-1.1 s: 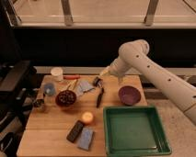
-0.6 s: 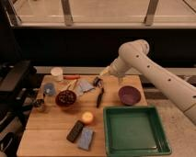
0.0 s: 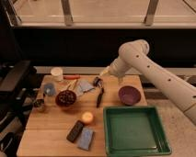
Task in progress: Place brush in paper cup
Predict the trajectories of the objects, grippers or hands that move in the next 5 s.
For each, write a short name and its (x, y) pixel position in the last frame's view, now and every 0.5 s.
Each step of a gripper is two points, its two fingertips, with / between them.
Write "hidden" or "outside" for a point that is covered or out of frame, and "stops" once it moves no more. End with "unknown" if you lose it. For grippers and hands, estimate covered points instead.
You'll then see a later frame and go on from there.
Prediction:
black-handled dish brush: (99, 92) (99, 92) (99, 92) (99, 92) (99, 92) (99, 92) (99, 92) (99, 92) (99, 92) (97, 90) (95, 81)
robot's right gripper: (118, 86)/(100, 79) (118, 86)/(100, 79) (118, 86)/(100, 79) (112, 84)/(94, 80) (108, 87)/(92, 84) (108, 87)/(92, 84) (107, 91)/(91, 89) (106, 95)/(92, 93) (102, 94)/(97, 94) (100, 93)/(99, 93) (99, 84)/(98, 84)

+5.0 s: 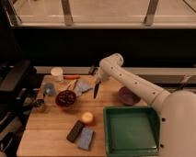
black-handled dish brush: (95, 81) (88, 73) (79, 68) (77, 68) (73, 72) (73, 72) (71, 70) (67, 69) (62, 70) (60, 73) (61, 74)
robot's right gripper: (99, 84)/(98, 84) (91, 76)/(91, 76) (82, 72)/(82, 72) (80, 71)/(80, 72) (77, 75)/(76, 76) (77, 75)/(76, 75) (76, 72)/(75, 73) (73, 70)/(72, 71) (67, 71)/(66, 71) (66, 74)/(65, 74) (68, 74)/(62, 78)

